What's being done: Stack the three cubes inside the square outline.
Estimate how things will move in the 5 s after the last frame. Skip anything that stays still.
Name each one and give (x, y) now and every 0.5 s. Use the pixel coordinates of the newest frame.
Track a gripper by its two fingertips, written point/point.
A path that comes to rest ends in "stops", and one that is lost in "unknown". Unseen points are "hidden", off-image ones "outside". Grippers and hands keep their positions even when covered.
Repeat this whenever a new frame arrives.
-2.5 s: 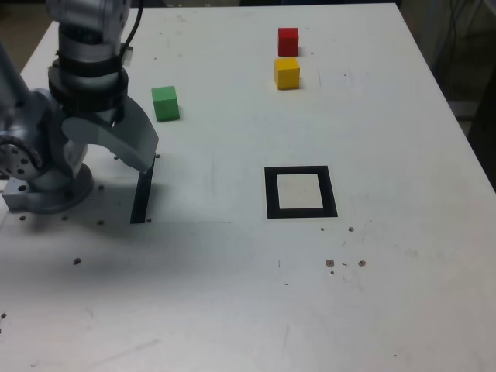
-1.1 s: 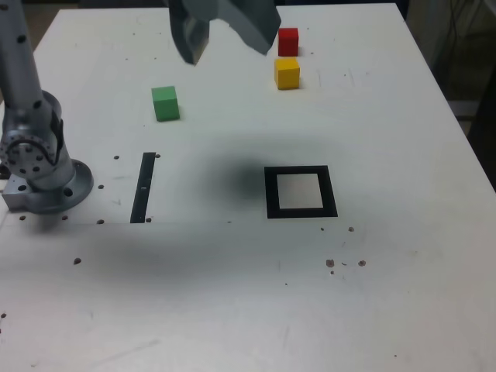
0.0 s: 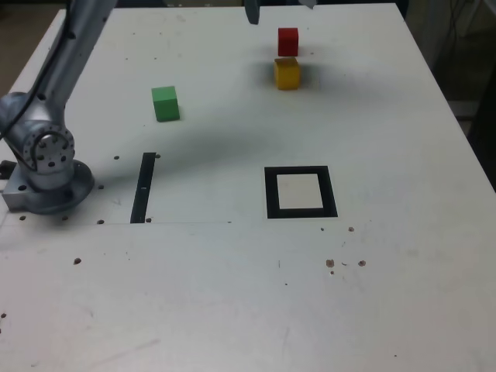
red cube: (288, 42) (288, 42) (288, 42) (288, 42) (284, 43) (292, 22) (290, 41) (280, 88) (289, 139) (296, 168) (298, 179)
gripper: (315, 22)/(262, 16) (312, 45)/(265, 36) (313, 56)/(272, 48) (303, 52)/(277, 48) (296, 52)/(279, 49) (294, 47)/(283, 45) (301, 6)/(288, 4) (292, 74)/(276, 71) (299, 158)/(282, 157) (303, 181)/(287, 179) (324, 200)/(288, 197)

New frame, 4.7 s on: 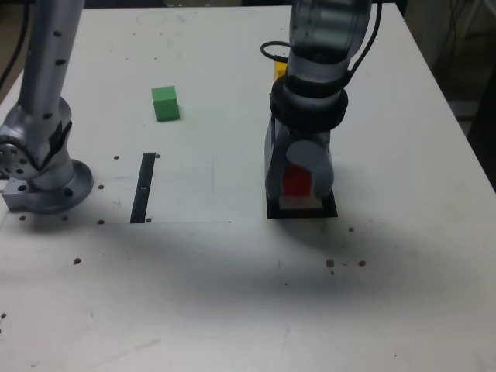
yellow cube: (287, 74) (287, 74) (287, 74) (287, 74) (287, 74) (287, 74) (287, 74) (286, 73) (289, 64) (296, 51) (299, 113)
gripper: (303, 191)/(286, 190) (347, 200)/(284, 194) (353, 161)/(282, 152) (346, 70)/(283, 64) (312, 63)/(259, 57) (312, 81)/(267, 73) (302, 84)/(271, 78) (293, 81)/(272, 78) (287, 72)/(276, 71) (302, 57)/(287, 55) (308, 121)/(290, 118)

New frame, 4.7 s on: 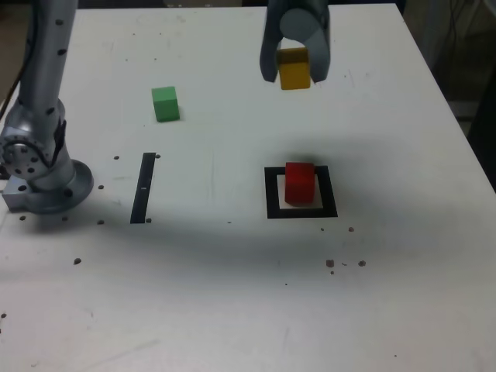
yellow cube: (294, 69) (302, 143) (297, 155) (297, 153) (298, 157) (301, 161) stops
gripper: (301, 77)/(284, 74) (307, 149)/(290, 145) (298, 165)/(282, 161) (300, 159)/(283, 155) (308, 167)/(283, 161) (333, 177)/(282, 163) (343, 179)/(277, 160) (310, 134)/(243, 119) (240, 73)/(178, 68) (187, 93)/(130, 87) (186, 106)/(138, 100)

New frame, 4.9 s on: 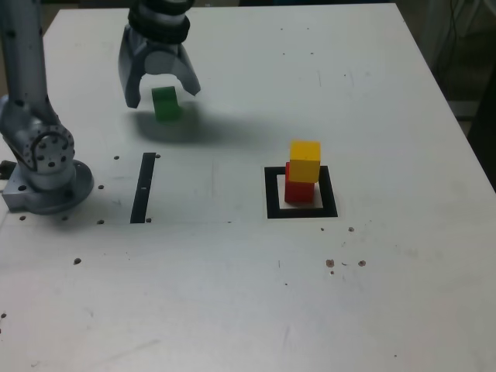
green cube: (165, 104) (165, 104) (165, 105) (181, 91) (205, 79) (259, 76) (290, 105) (295, 127) (302, 135) (303, 136) (305, 138)
gripper: (186, 106)/(134, 99) (177, 109)/(144, 104) (169, 112)/(149, 109) (164, 107)/(156, 106) (197, 80)/(189, 79) (264, 84)/(254, 82) (289, 112)/(279, 110) (292, 127)/(281, 125) (304, 143)/(292, 140) (326, 149)/(288, 139) (350, 152)/(286, 135)

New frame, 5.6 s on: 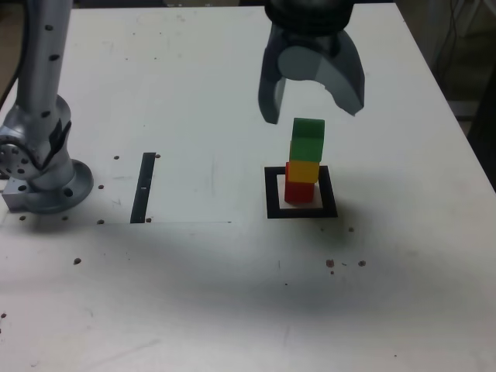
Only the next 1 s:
gripper: (355, 126)/(279, 111) (267, 98)/(191, 81) (191, 133)/(119, 118)

